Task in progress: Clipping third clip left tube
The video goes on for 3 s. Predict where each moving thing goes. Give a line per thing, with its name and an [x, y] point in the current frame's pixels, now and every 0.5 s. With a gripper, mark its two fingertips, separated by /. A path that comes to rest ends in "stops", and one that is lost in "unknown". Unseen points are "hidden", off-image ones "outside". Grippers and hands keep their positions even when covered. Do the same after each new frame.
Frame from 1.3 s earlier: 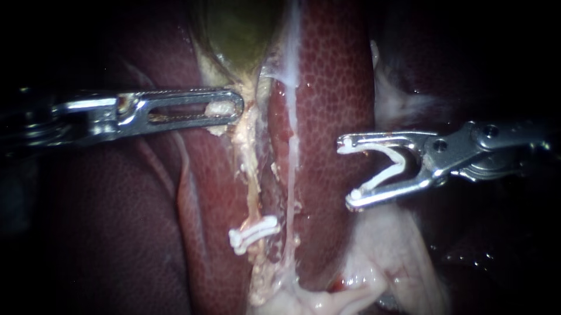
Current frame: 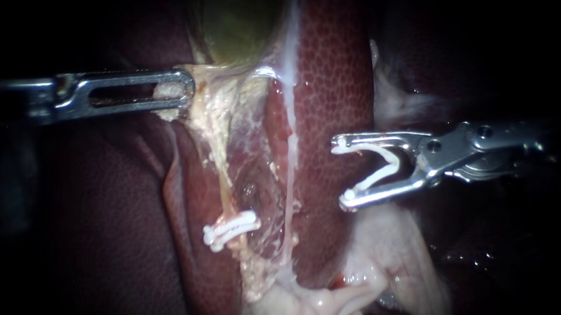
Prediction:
white V-shaped surgical clip: [368, 166] [310, 172] [261, 184] [227, 203] [220, 202] [214, 201] [209, 200]
right gripper: [331, 144]/[341, 204] [278, 150]/[281, 204] [232, 162]/[231, 213] [198, 183]/[198, 237] [190, 187]/[191, 230] [182, 190]/[184, 223] [176, 193]/[179, 218]

